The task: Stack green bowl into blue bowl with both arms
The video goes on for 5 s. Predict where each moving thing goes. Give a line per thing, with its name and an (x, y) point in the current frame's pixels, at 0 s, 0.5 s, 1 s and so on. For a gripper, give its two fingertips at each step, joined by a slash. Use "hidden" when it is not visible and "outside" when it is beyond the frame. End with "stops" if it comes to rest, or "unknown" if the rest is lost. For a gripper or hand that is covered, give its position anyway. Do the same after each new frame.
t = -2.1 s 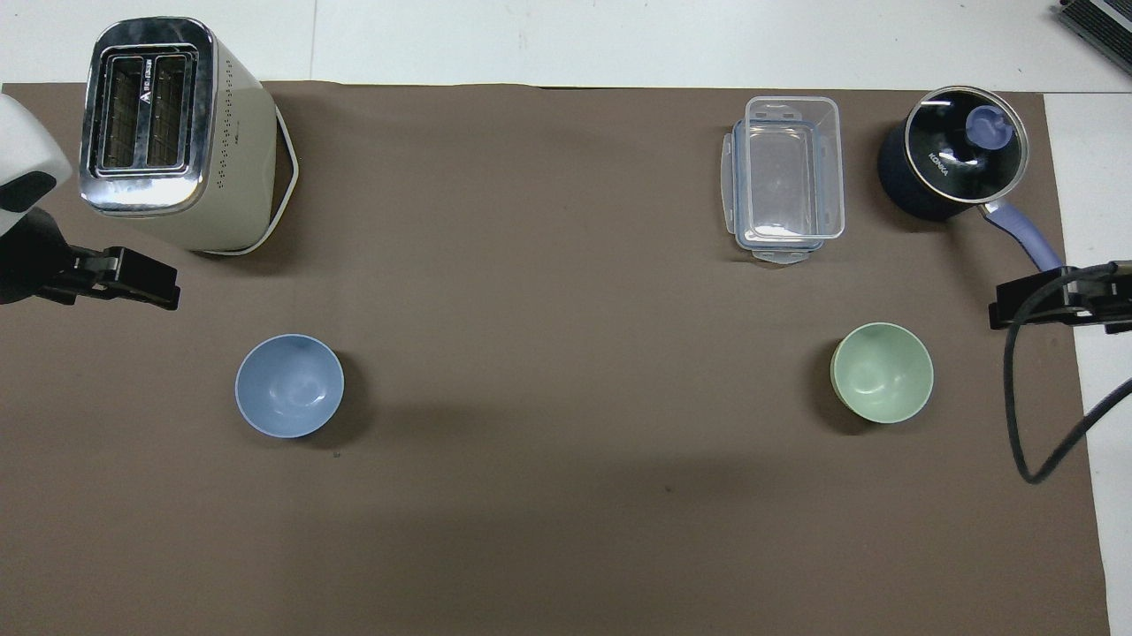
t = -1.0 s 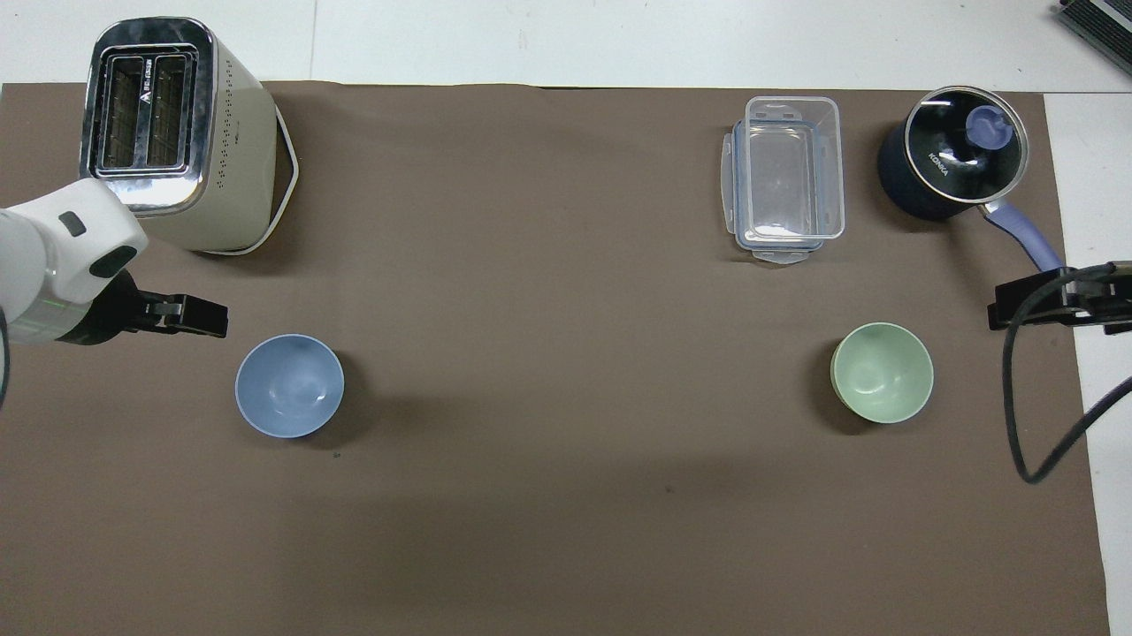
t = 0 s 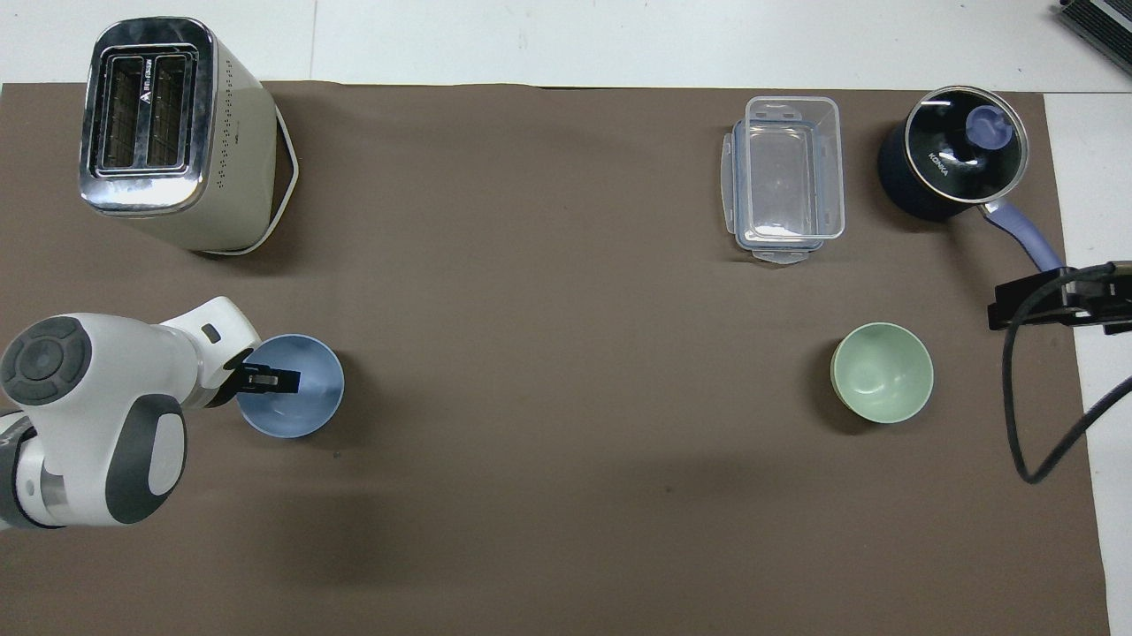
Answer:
blue bowl: (288, 385) (304, 383) (346, 366) (482, 416) (548, 446) (574, 454) stops
robot's left gripper: (290, 380)/(232, 375) (265, 378)/(261, 378) (298, 361)/(294, 361) (437, 405)/(434, 404) (532, 445)/(529, 444) (532, 413)/(485, 410) (393, 316)/(326, 317) (236, 302)/(159, 294) (170, 314)/(86, 301) (137, 317)/(45, 304) (138, 317)/(46, 304)
robot's right gripper: (1107, 325)/(998, 321) (1107, 325)/(998, 321) (1107, 325)/(998, 321) (1106, 326)/(998, 321) (1091, 321)/(989, 316) (1039, 327)/(952, 319) (994, 352)/(923, 345) (951, 364)/(893, 357) (932, 373)/(895, 368) (923, 366)/(909, 365) (930, 366)/(927, 366)

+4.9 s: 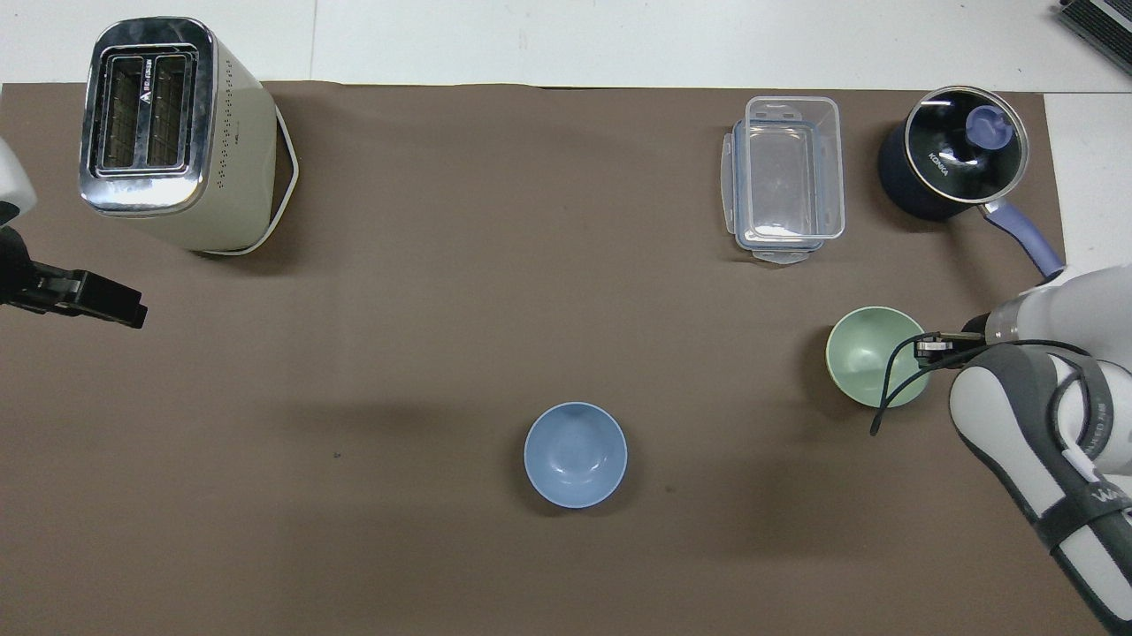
green bowl: (877, 357) (837, 380) (713, 417) (593, 445) (579, 450) stops
robot's right gripper: (927, 363)/(923, 363) (888, 383)/(885, 383) (772, 409)/(768, 410) (653, 439)/(649, 439) (637, 446)/(634, 446) (635, 451)/(632, 451) (637, 451)/(624, 451) (675, 422)/(609, 423) (851, 359)/(774, 361) (986, 319)/(891, 318) (1071, 300)/(960, 294)

